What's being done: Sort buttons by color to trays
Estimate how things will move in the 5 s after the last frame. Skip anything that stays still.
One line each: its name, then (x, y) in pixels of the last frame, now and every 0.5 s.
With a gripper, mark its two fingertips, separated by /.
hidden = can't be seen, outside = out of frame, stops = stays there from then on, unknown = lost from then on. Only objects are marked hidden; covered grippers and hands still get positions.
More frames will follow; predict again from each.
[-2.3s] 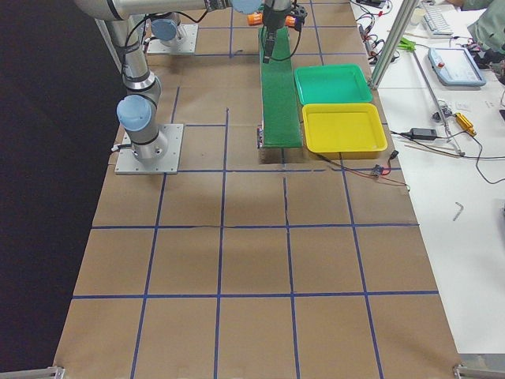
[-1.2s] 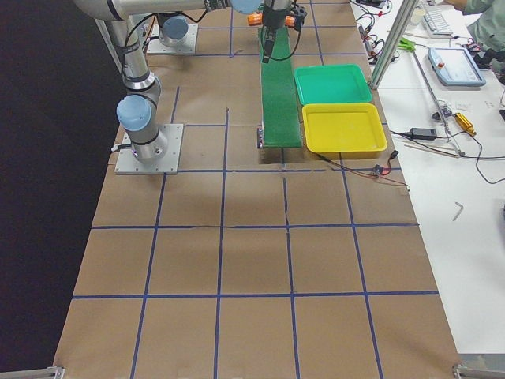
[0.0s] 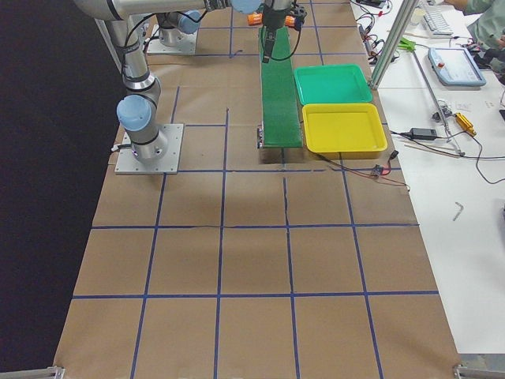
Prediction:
robot's left gripper: outside outside outside/(244, 4) (244, 0)/(243, 4) outside outside outside outside/(271, 1) (272, 13)/(277, 16) (275, 28)/(280, 31) (275, 31)/(281, 33)
robot's right gripper: (268, 47)/(265, 62) (268, 47)/(265, 62) (267, 47)/(265, 62) (267, 47)/(265, 62) (267, 46)/(265, 62) (267, 47)/(265, 62) (267, 47)/(265, 62) (267, 47)/(265, 62) (267, 47)/(265, 62) (260, 45)/(262, 61) (248, 50)/(266, 63)

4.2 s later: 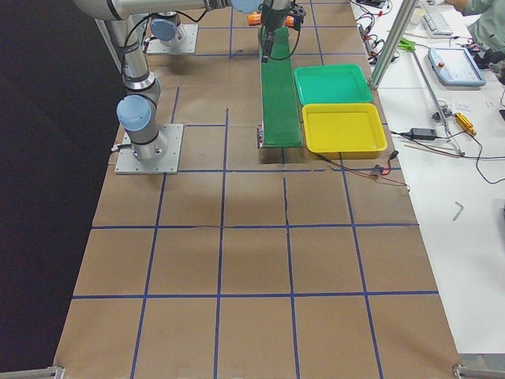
green push button: hidden hidden hidden hidden hidden hidden (271, 65) (272, 69) (272, 75) (273, 81) (274, 88)
robot's left gripper: (274, 20)/(279, 22) (274, 30)/(279, 32) (272, 33)/(278, 34) (265, 40)/(271, 41) (263, 38)/(276, 41) (264, 24)/(280, 29) (262, 7)/(274, 14) outside/(266, 3) outside outside/(256, 1) (264, 1)/(252, 4)
robot's right gripper: (266, 46)/(264, 62) (254, 46)/(262, 62) (247, 55)/(267, 66) (252, 64)/(275, 69) (254, 71)/(276, 74) (252, 72)/(274, 75) (248, 74)/(270, 77) (260, 71)/(281, 71) (263, 70)/(283, 70) (260, 78)/(279, 79) (260, 85)/(279, 85)

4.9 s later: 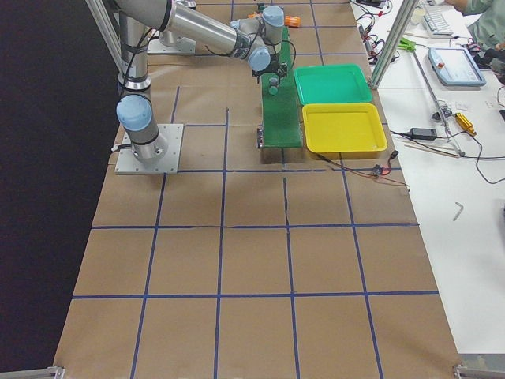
green push button: (273, 86) (275, 93) (278, 100) (280, 106) (293, 89) (302, 88) (312, 87) (319, 87) stops
robot's left gripper: outside/(253, 3) (265, 2)/(252, 3) (267, 7)/(254, 8) (265, 8)/(259, 8) (271, 3)/(264, 3) (275, 11)/(268, 10) (277, 24)/(269, 24) (275, 30)/(268, 29) (282, 20)/(266, 19) (280, 8)/(265, 9) (287, 6)/(272, 5)
robot's right gripper: (259, 83)/(278, 84) (266, 93)/(281, 93) (272, 100)/(283, 100) (277, 106)/(285, 105) (290, 94)/(299, 93) (316, 77)/(325, 76) (317, 78)/(325, 76) (306, 73)/(323, 71) (288, 62)/(309, 63) (267, 63)/(289, 64) (265, 66)/(287, 66)

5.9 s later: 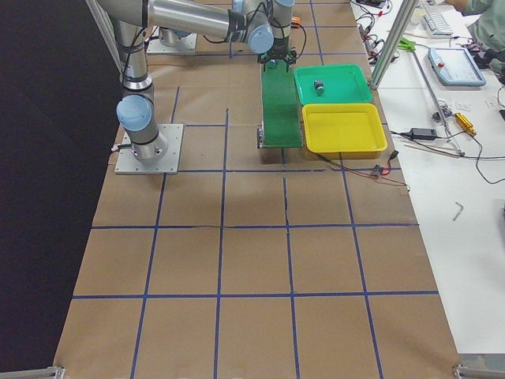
green push button: (273, 62) (274, 68) (274, 74) (275, 80) (277, 88) (280, 96) (299, 92) (319, 87) (327, 87) (329, 89) (331, 91)
robot's left gripper: (284, 13)/(270, 11) (282, 13)/(275, 12) (281, 7)/(274, 7) (278, 20)/(271, 19) (274, 31)/(266, 31) (281, 20)/(266, 21) (283, 5)/(271, 9) (293, 7)/(285, 14) (295, 18)/(289, 25) (292, 21)/(289, 25) (288, 14)/(283, 17)
robot's right gripper: (265, 71)/(286, 71) (267, 69)/(287, 70) (265, 69)/(284, 69) (267, 76)/(285, 77) (268, 92)/(285, 94) (276, 100)/(283, 101) (286, 100)/(293, 99) (314, 91)/(321, 90) (327, 85)/(335, 84) (317, 78)/(336, 76) (285, 65)/(306, 68)

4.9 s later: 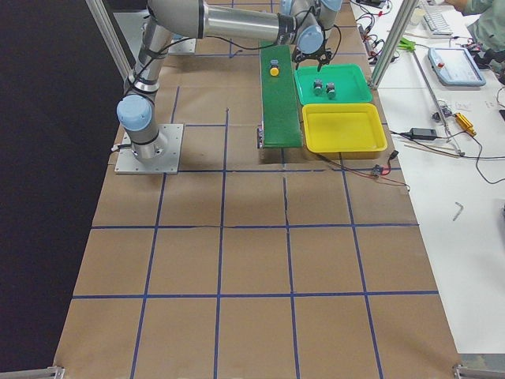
yellow push button: (274, 68) (275, 75) (275, 82) (276, 89) (277, 97) (277, 106) (279, 110) (282, 114) (293, 117) (309, 120) (325, 122)
robot's left gripper: (290, 17)/(285, 20) (284, 17)/(277, 18) (273, 27)/(265, 28) (273, 31)/(264, 31) (277, 29)/(265, 30) (278, 14)/(266, 18) (266, 9)/(260, 15) (253, 15)/(252, 20) (252, 20)/(252, 25) (251, 23)/(251, 26) (257, 19)/(256, 22)
robot's right gripper: (295, 68)/(315, 70) (271, 62)/(291, 67) (267, 64)/(286, 67) (264, 83)/(283, 85) (267, 92)/(285, 94) (269, 102)/(284, 103) (272, 113)/(283, 113) (276, 116)/(285, 116) (296, 107)/(306, 106) (330, 110)/(339, 109) (326, 116)/(338, 114)

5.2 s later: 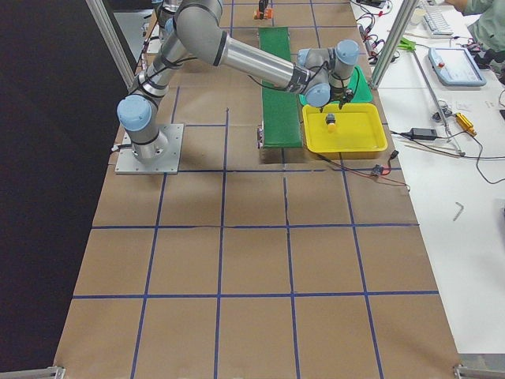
orange cylinder: hidden hidden (277, 92) (277, 100) (278, 108) (279, 117) (279, 125) (280, 135) (283, 146) (287, 158) (290, 171)
orange cylinder: (263, 14) hidden hidden hidden hidden hidden hidden (275, 60) (276, 64) (276, 69) (277, 75)
robot's left gripper: (262, 17)/(260, 20) (270, 18)/(264, 21) (270, 24)/(261, 25) (273, 31)/(264, 31) (278, 28)/(263, 29) (275, 10)/(263, 15) (269, 7)/(262, 14) (262, 16)/(259, 21) (264, 14)/(262, 17) (274, 17)/(269, 20) (275, 32)/(269, 33)
robot's right gripper: (321, 111)/(338, 108) (297, 90)/(318, 90) (266, 76)/(289, 77) (256, 69)/(279, 71) stops

